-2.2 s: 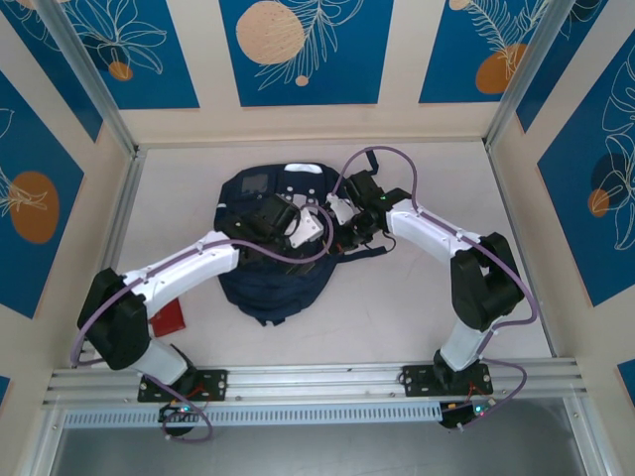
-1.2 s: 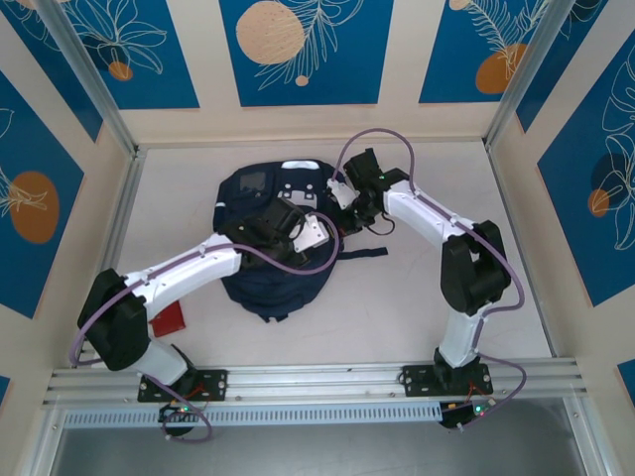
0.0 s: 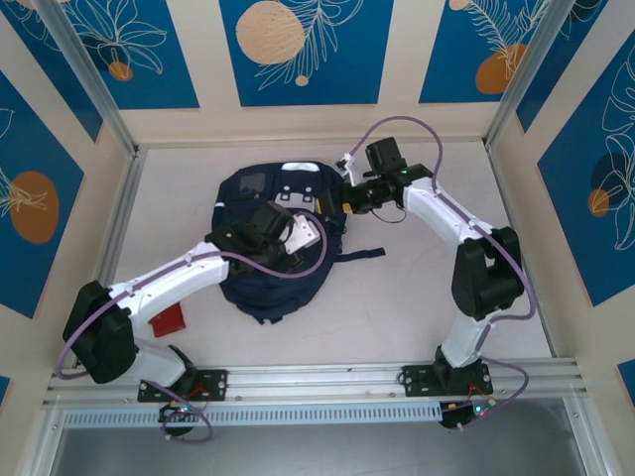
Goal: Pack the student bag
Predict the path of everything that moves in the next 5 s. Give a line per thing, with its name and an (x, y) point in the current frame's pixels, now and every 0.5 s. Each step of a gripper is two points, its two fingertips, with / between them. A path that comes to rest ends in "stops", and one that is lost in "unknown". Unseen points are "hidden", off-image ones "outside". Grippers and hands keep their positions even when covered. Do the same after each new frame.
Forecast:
left gripper: (310, 252)/(305, 261) (309, 252)/(304, 261) (309, 252)/(304, 261) (311, 251)/(306, 260) (313, 250)/(308, 259) (318, 241)/(313, 250) (324, 226)/(320, 234) (330, 211)/(326, 219) (327, 207)/(323, 215) (322, 208)/(319, 217) (317, 224)/(315, 235)
right gripper: (316, 200)/(320, 213) (308, 211)/(319, 225) (310, 230)/(318, 242) (313, 235)/(319, 246) (317, 237)/(321, 247) (323, 238)/(326, 248) (331, 239)/(334, 249) (339, 240)/(342, 251) (321, 250)/(324, 262) (306, 257)/(308, 270) (325, 236)/(325, 250)

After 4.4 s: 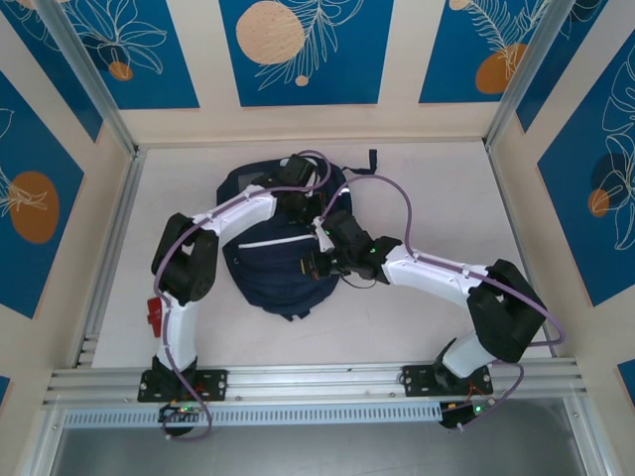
navy blue backpack: (285, 234) (285, 234) (285, 233) (285, 233) (285, 233) (285, 233) (289, 232) (297, 229) (314, 224) (326, 221) (329, 221)
left gripper: (323, 205)/(319, 213) (318, 221)/(316, 232) (313, 236)/(312, 250) (313, 253)/(312, 267) (307, 263)/(304, 275) (305, 265)/(302, 277) (289, 263)/(286, 276) (275, 259)/(272, 272) (279, 247)/(276, 258) (287, 241)/(282, 252) (294, 246)/(289, 256)
right gripper: (302, 261)/(305, 274) (321, 240)/(322, 254) (340, 219)/(339, 235) (346, 214)/(345, 229) (338, 214)/(342, 235) (325, 228)/(339, 244) (330, 227)/(342, 239) (340, 223)/(348, 233) (353, 221)/(362, 230) (362, 218)/(376, 231) (357, 222)/(376, 242)

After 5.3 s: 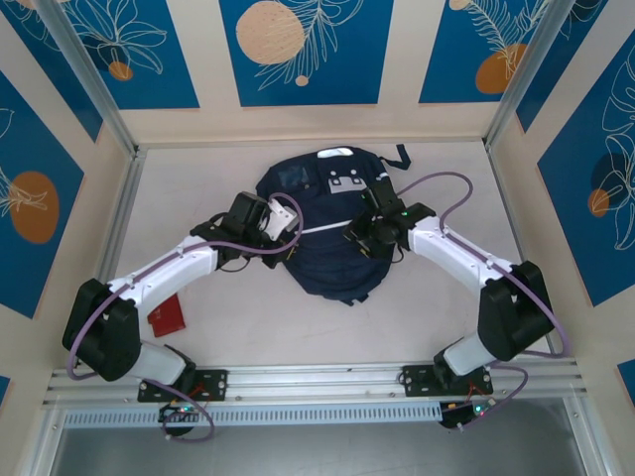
red wallet: (166, 313) (166, 313) (166, 313) (166, 313) (166, 313) (172, 309) (215, 290) (226, 285) stops
left gripper: (296, 247)/(290, 257) (289, 236)/(284, 249) (250, 242)/(237, 259) (206, 274)/(177, 293) (194, 284)/(155, 317) (198, 285)/(157, 318) (234, 263)/(198, 294) (235, 268)/(210, 292) (227, 280)/(212, 297) (223, 286)/(213, 298) (223, 288)/(213, 298)
right gripper: (345, 233)/(366, 255) (347, 228)/(363, 246) (342, 220)/(370, 246) (336, 216)/(375, 245) (334, 214)/(373, 242) (333, 215)/(371, 242) (320, 217)/(358, 241) (289, 232)/(323, 248) (256, 251)/(284, 257) (237, 267)/(259, 269) (232, 276)/(249, 275)

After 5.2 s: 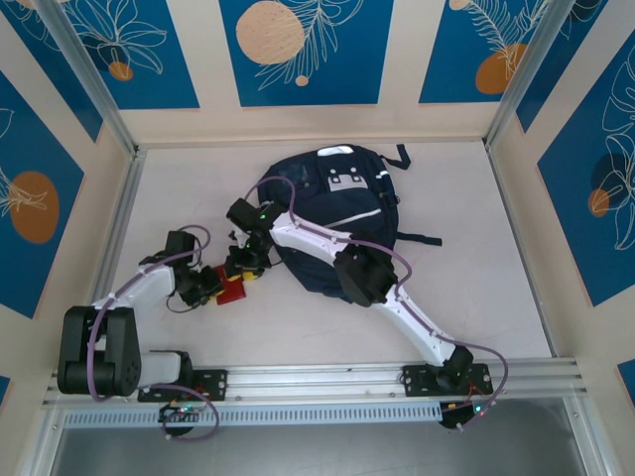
navy blue backpack: (330, 219) (330, 219) (330, 219) (330, 219) (330, 219) (330, 219) (331, 220) (332, 220) (340, 223) stops
red wallet: (229, 283) (258, 250) (304, 230) (376, 228) (418, 228) (417, 229) (407, 231) (392, 233) (366, 223) (350, 217) hidden
left gripper: (223, 288)/(212, 298) (221, 257)/(214, 269) (248, 239)/(242, 252) (319, 243)/(312, 254) (360, 244)/(352, 254) (358, 243)/(349, 252) (353, 232)/(345, 240) (347, 215)/(339, 222) (349, 208)/(342, 215) (344, 207)/(338, 214) (324, 222)/(320, 234)
right gripper: (231, 278)/(247, 277) (262, 243)/(269, 250) (308, 223)/(311, 234) (377, 225)/(380, 235) (418, 227)/(421, 237) (417, 228)/(420, 238) (410, 230)/(413, 239) (399, 232)/(402, 240) (373, 218)/(379, 233) (360, 212)/(371, 232) (369, 218)/(394, 247)

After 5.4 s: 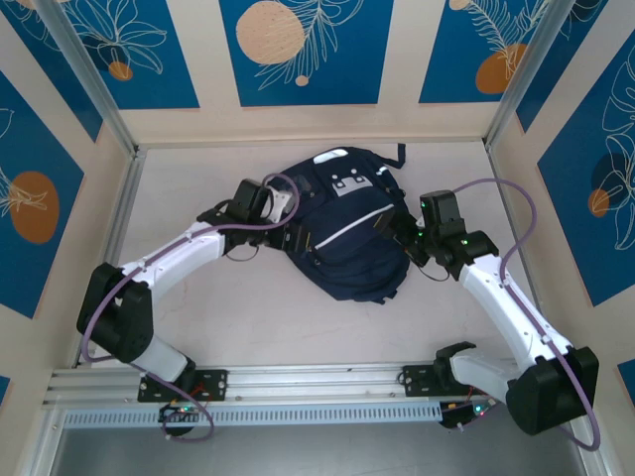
left gripper: (309, 235)/(306, 249) (311, 243)/(307, 255) (314, 251)/(308, 262) (314, 251)/(308, 262) (312, 256)/(306, 266) (316, 265)/(310, 276) (330, 267)/(325, 279) (327, 260)/(323, 273) (310, 249)/(307, 262) (294, 238)/(292, 250) (293, 232)/(292, 245)
right gripper: (377, 223)/(412, 259) (367, 224)/(401, 257) (356, 225)/(391, 255) (352, 227)/(387, 256) (348, 236)/(375, 259) (338, 242)/(353, 256) (340, 237)/(360, 256) (337, 241)/(357, 262) (324, 253)/(338, 270) (311, 265)/(318, 277) (306, 269)/(311, 280)

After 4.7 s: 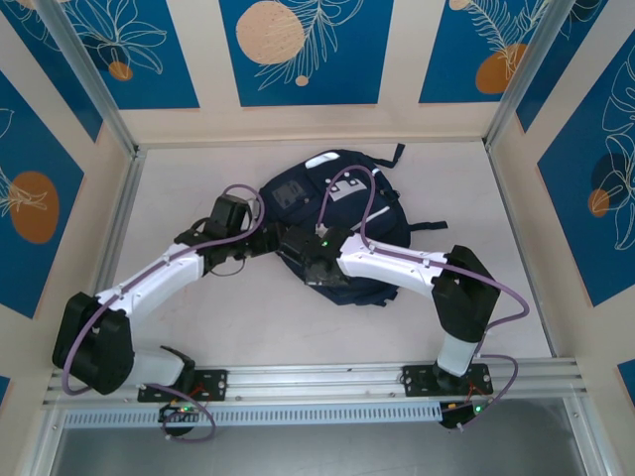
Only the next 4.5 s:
navy blue backpack: (336, 226) (338, 226) (338, 226) (333, 226) (315, 223) (304, 220) stops
left gripper: (288, 233)/(286, 246) (296, 232)/(296, 244) (300, 231)/(301, 242) (292, 227)/(294, 238) (270, 222)/(270, 234) (261, 223)/(254, 237) (260, 227)/(251, 241) (259, 231)/(251, 242) (258, 229)/(255, 240) (256, 228)/(256, 239)
right gripper: (306, 270)/(311, 281) (306, 269)/(311, 280) (317, 271)/(322, 282) (332, 262)/(336, 273) (302, 248)/(306, 260) (275, 242)/(279, 254) (290, 244)/(294, 255) (318, 245)/(322, 256) (335, 234)/(340, 245) (337, 225)/(344, 236)

